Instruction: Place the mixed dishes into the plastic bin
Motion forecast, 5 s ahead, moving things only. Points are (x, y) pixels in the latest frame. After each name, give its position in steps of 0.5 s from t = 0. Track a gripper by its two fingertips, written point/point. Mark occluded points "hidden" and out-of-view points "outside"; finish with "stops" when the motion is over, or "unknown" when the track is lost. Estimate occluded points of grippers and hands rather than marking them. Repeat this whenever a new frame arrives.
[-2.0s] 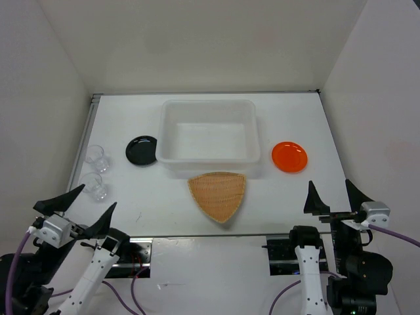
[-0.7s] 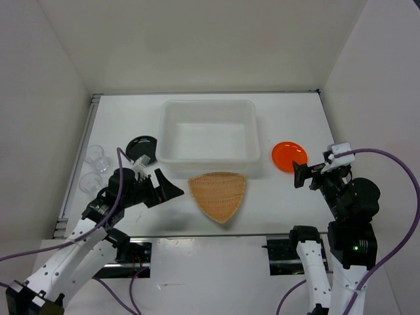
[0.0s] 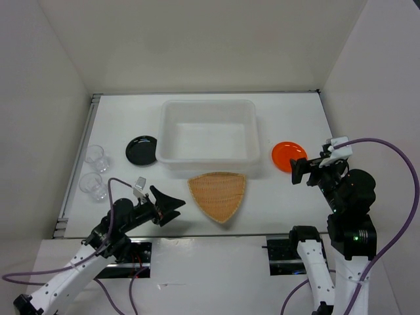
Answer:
triangular wicker tray: (218, 196) (218, 196) (217, 196) (216, 196) (216, 196) (220, 194) (236, 208) (238, 136) (225, 124) (224, 130) (223, 137)
robot's left gripper: (180, 212)/(185, 201) (185, 210)/(202, 199) (200, 203)/(218, 196) (195, 197)/(214, 189) (195, 215)/(215, 208) (204, 214)/(220, 208) (213, 215)/(213, 215) (215, 151)/(215, 151) (205, 127)/(206, 127) (210, 140)/(210, 140) (206, 148)/(217, 139)
robot's right gripper: (291, 156)/(319, 150) (290, 156)/(318, 149) (292, 156)/(320, 150) (292, 156)/(321, 150) (293, 157)/(322, 151) (293, 158)/(322, 152) (294, 158)/(324, 152) (298, 158)/(328, 154) (299, 160)/(330, 156) stops

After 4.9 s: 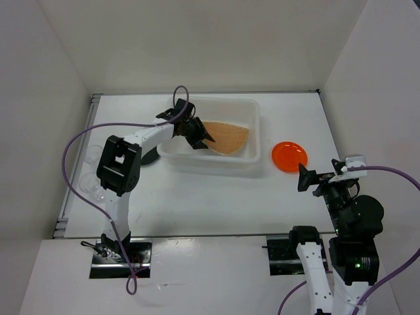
orange plate: (289, 157) (289, 157) (289, 157) (289, 157) (289, 157) (287, 157) (285, 158) (299, 122) (254, 108) (234, 121) (225, 127)
robot's left gripper: (207, 147)/(214, 141) (201, 129)/(217, 117) (155, 135)/(173, 125) (151, 134)/(169, 124) (152, 138)/(169, 127) (150, 149)/(168, 137) (147, 153)/(165, 141) (145, 157)/(161, 144) (143, 147)/(160, 135) (130, 151)/(148, 139) (131, 162)/(149, 150)
robot's right gripper: (301, 160)/(331, 156) (296, 155)/(325, 150) (287, 146)/(311, 143) (292, 147)/(311, 149) (294, 156)/(311, 159) (298, 156)/(310, 159) (297, 158)/(297, 158) (321, 119)/(321, 119) (271, 98)/(271, 98) (246, 112)/(246, 112) (231, 113)/(231, 113)

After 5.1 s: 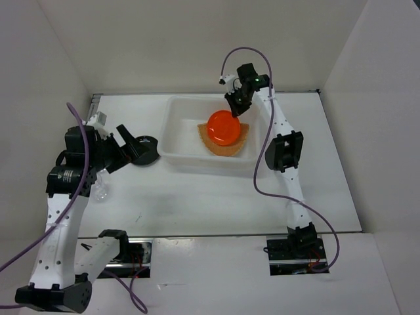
triangular wicker tray: (224, 137) (224, 137) (224, 137) (224, 137) (224, 137) (230, 143) (236, 149) (237, 150) (238, 150) (238, 150) (236, 146)
orange plate: (224, 127) (224, 133) (224, 136) (224, 136) (224, 136) (230, 142) (236, 148) (237, 148) (238, 148) (238, 149) (234, 146)
black plate: (143, 150) (143, 150) (144, 150) (145, 149) (151, 145) (156, 112) (162, 79) (227, 124) (235, 147) (239, 150) (237, 146)
translucent white plastic bin: (211, 133) (211, 133) (211, 133) (211, 133) (211, 133) (216, 138) (222, 144) (222, 144) (223, 144) (223, 144) (225, 140)
robot's left gripper: (129, 158)/(148, 147) (134, 150)/(152, 140) (129, 161)/(145, 148) (131, 161)/(145, 147) (138, 155)/(141, 152) (135, 139)/(135, 139) (136, 86)/(136, 86) (215, 123)/(215, 123) (220, 145)/(220, 145) (223, 146)/(224, 146) (218, 137)/(229, 136)
robot's right gripper: (232, 116)/(233, 115) (232, 108)/(248, 97) (254, 112)/(272, 101) (253, 145)/(269, 135) (256, 153)/(272, 144) (258, 175)/(275, 169) (263, 147)/(280, 143) (287, 123)/(287, 123) (289, 134)/(289, 134) (289, 138)/(289, 138) (289, 138)/(289, 138)

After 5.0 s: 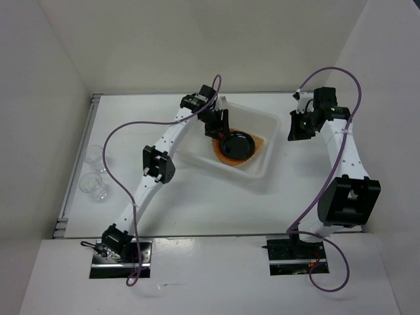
black plate: (237, 146) (234, 144) (234, 144) (234, 144) (234, 144) (234, 144) (234, 144) (229, 142) stops
clear plastic cup: (96, 158) hidden (96, 158) (96, 158) (97, 156) (105, 142) (180, 126) (192, 122) (196, 124) stops
robot's left gripper: (219, 138)/(230, 137) (141, 81)/(161, 73) (100, 138)/(117, 128) (101, 152)/(116, 142) (102, 154)/(113, 147) (108, 121)/(109, 121) (201, 108)/(201, 108) (200, 120)/(200, 120) (200, 122)/(206, 123) (154, 93)/(175, 90) (106, 171)/(124, 155)
robot's right gripper: (289, 138)/(289, 138) (283, 153)/(283, 153) (280, 154)/(284, 154) (276, 154)/(287, 154) (276, 155)/(286, 155) (276, 156)/(286, 156) (275, 156)/(286, 157) (276, 157)/(287, 157) (276, 157)/(287, 157) (276, 158)/(287, 158) (273, 160)/(284, 160)

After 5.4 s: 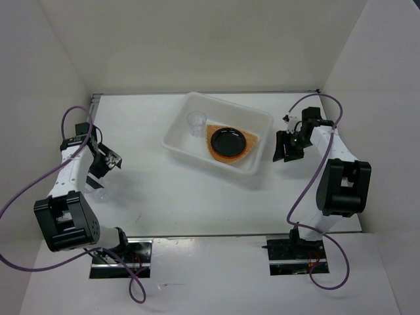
clear plastic cup: (93, 186) (93, 186) (93, 186) (101, 170) (163, 105) (183, 125) (185, 138) (184, 140) (184, 140) (184, 140) (184, 143)
robot's left gripper: (102, 186)/(118, 168) (94, 177)/(111, 159) (96, 181)/(112, 167) (104, 162)/(104, 162) (164, 81)/(164, 81) (196, 126)/(196, 126) (190, 137)/(194, 138) (181, 124)/(195, 127) (130, 127)/(130, 127) (153, 144)/(153, 144) (169, 145)/(169, 145)
robot's right gripper: (273, 159)/(284, 160) (273, 160)/(284, 160) (273, 160)/(284, 160) (273, 161)/(284, 161) (274, 160)/(284, 161) (274, 160)/(284, 161) (274, 160)/(284, 161) (285, 156)/(285, 156) (288, 118)/(288, 118) (276, 130)/(276, 130) (271, 129)/(271, 129)

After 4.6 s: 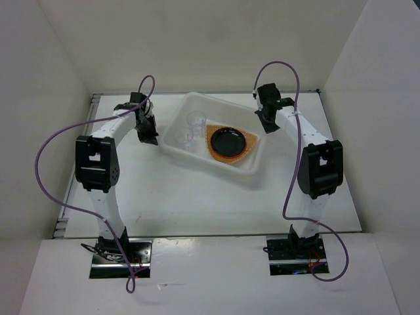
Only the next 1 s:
clear plastic cup: (197, 124) (191, 127) (187, 130)
robot's left gripper: (157, 143)/(157, 143) (171, 148)/(171, 148) (167, 148)/(167, 148)

